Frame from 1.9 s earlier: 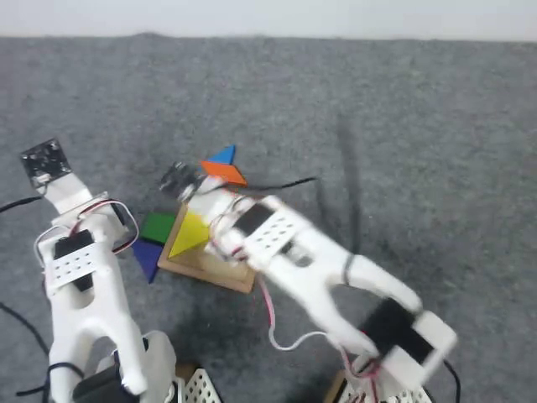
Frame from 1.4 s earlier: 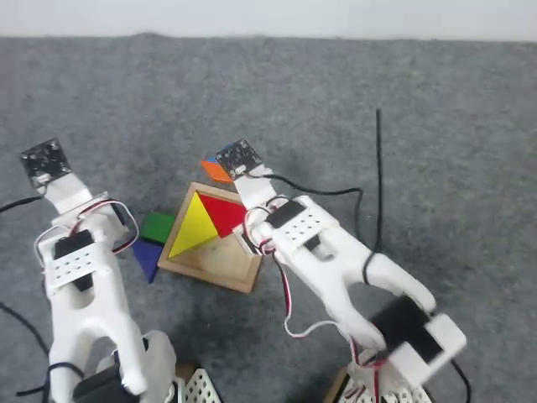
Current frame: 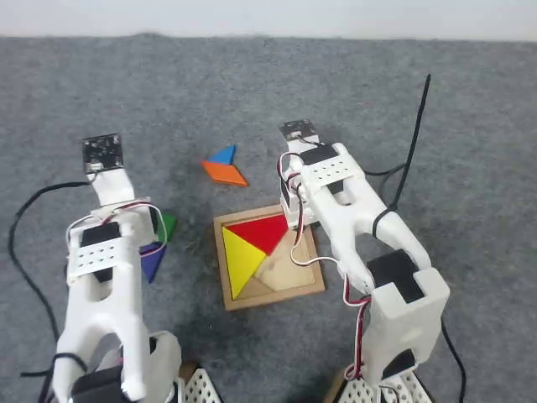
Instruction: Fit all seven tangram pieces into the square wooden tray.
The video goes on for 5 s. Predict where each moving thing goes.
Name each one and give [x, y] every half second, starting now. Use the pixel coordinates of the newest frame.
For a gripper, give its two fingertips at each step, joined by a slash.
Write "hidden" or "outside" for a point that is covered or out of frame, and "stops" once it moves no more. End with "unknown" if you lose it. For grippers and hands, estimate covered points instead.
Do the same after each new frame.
large yellow triangle: [241, 260] [241, 260] [241, 259] [241, 259] [241, 259] [241, 259] [242, 257] [245, 254] stops
green square: [158, 228] [158, 228] [158, 229] [159, 230] [160, 234] [162, 235] [168, 236] [171, 239] [169, 244] hidden hidden
left gripper: [134, 231]/[153, 226] [140, 228]/[163, 226] [142, 225]/[168, 225] [140, 227]/[167, 225] [145, 229]/[174, 231] [149, 229]/[177, 232] [155, 227]/[180, 231] [159, 231]/[184, 237] [165, 237]/[190, 242] [199, 240]/[223, 247] [246, 247]/[270, 259]
right gripper: [302, 228]/[309, 225] [305, 232]/[313, 229] [306, 233]/[315, 231] [306, 233]/[315, 231] [306, 233]/[315, 231] [306, 233]/[315, 231] [309, 232]/[317, 230] [312, 231]/[321, 228] [311, 227]/[320, 224] [334, 209]/[342, 207] [374, 203]/[382, 203]

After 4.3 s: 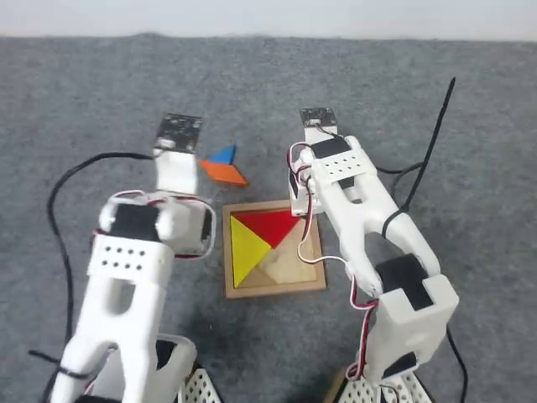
green square: hidden hidden hidden hidden hidden hidden [284, 260] [284, 260] [282, 261] [275, 266] [273, 267]
left gripper: [176, 237]/[201, 242] [232, 244]/[256, 255] [267, 252]/[291, 264] [270, 252]/[294, 267] [273, 253]/[296, 269] [265, 249]/[290, 265] [257, 245]/[284, 260] [223, 233]/[249, 240] [178, 223]/[202, 222] [130, 231]/[153, 227] [131, 237]/[155, 231]
right gripper: [310, 220]/[319, 217] [369, 191]/[378, 191] [381, 220]/[389, 221] [380, 220]/[388, 221] [378, 221]/[387, 222] [378, 221]/[387, 222] [378, 221]/[387, 222] [349, 228]/[357, 226] [312, 239]/[320, 236] [289, 257]/[296, 252] [303, 244]/[309, 240]

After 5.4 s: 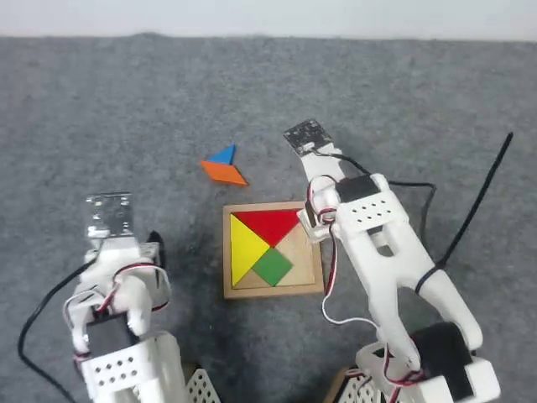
dark purple triangle: hidden [149, 261] [149, 262] [149, 266] [151, 264] [152, 267] [154, 284] [154, 284] [154, 284] [154, 283] [153, 278]
left gripper: [132, 242]/[156, 235] [130, 259]/[158, 248] [133, 263]/[159, 246] [139, 262]/[166, 247] [143, 260]/[171, 249] [144, 258]/[170, 249] [147, 261]/[164, 256] [148, 265]/[165, 260] [148, 279]/[165, 276] [126, 302]/[138, 300] [121, 294]/[132, 294]

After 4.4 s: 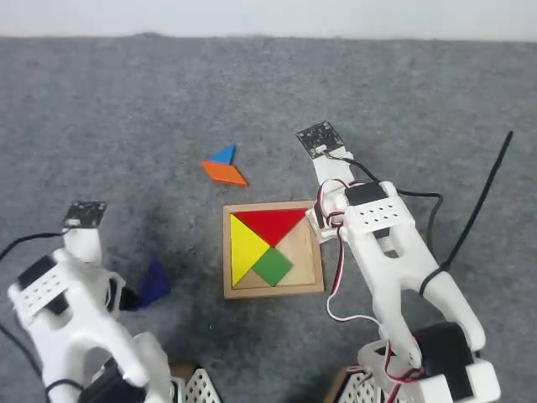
dark purple triangle: [154, 284] [154, 281] [153, 272] [154, 271] [149, 267] [137, 257] [125, 247] [125, 247] [124, 248] [126, 246] [133, 246]
left gripper: [127, 303]/[138, 301] [124, 299]/[136, 300] [120, 273]/[133, 270] [133, 269]/[151, 262] [134, 279]/[155, 270] [123, 269]/[143, 261] [113, 258]/[132, 253] [115, 254]/[132, 246] [116, 248]/[132, 236] [123, 232]/[138, 221] [142, 243]/[159, 233]

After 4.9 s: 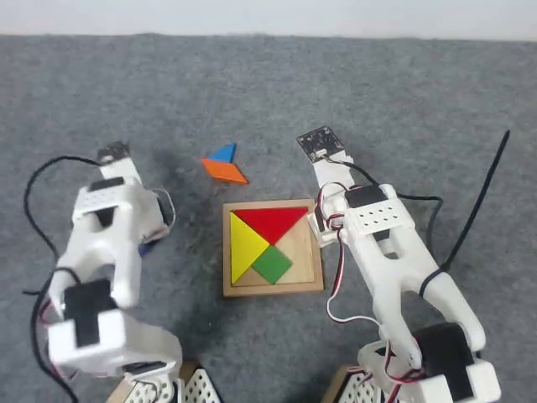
dark purple triangle: [134, 244] [128, 253] [122, 262] [116, 269] [112, 274] [114, 264] hidden hidden hidden [294, 259] hidden
left gripper: [145, 241]/[161, 231] [129, 254]/[149, 243] [112, 266]/[137, 254] [102, 274]/[127, 262] [100, 276]/[122, 265] [104, 265]/[125, 256] [185, 247]/[208, 250] [271, 248]/[291, 257] [277, 245]/[297, 256] [283, 250]/[303, 262] [287, 253]/[307, 266]
right gripper: [321, 238]/[328, 235] [321, 238]/[328, 235] [321, 238]/[328, 235] [321, 238]/[328, 235] [321, 238]/[328, 235] [321, 238]/[328, 235] [343, 234]/[351, 231] [376, 227]/[384, 227] [381, 226]/[389, 226] [390, 222]/[398, 223] [395, 221]/[403, 222]

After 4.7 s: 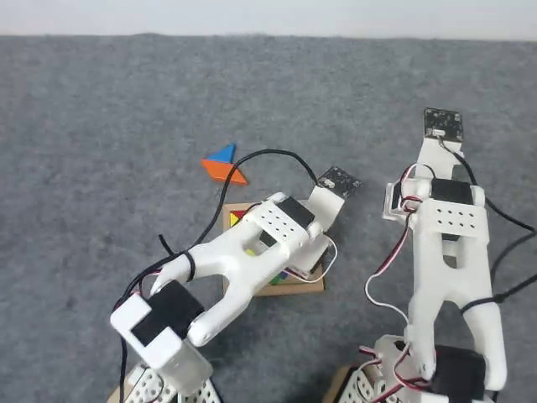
dark purple triangle: [294, 259] hidden hidden hidden [303, 258] [303, 258] [301, 265] [300, 270] stops
left gripper: [286, 252]/[305, 264] [288, 253]/[308, 267] [289, 254]/[311, 270] [275, 251]/[298, 265] [208, 244]/[231, 247] [130, 248]/[150, 238] [118, 251]/[138, 240] [118, 251]/[138, 240] [139, 235]/[160, 226] [164, 204]/[185, 196] [195, 179]/[216, 166]
right gripper: [394, 221]/[402, 222] [396, 221]/[404, 222] [398, 221]/[406, 222] [397, 221]/[405, 222] [365, 229]/[373, 228] [318, 246]/[326, 243] [307, 260]/[314, 256] [315, 257]/[322, 253] [327, 250]/[334, 247] stops

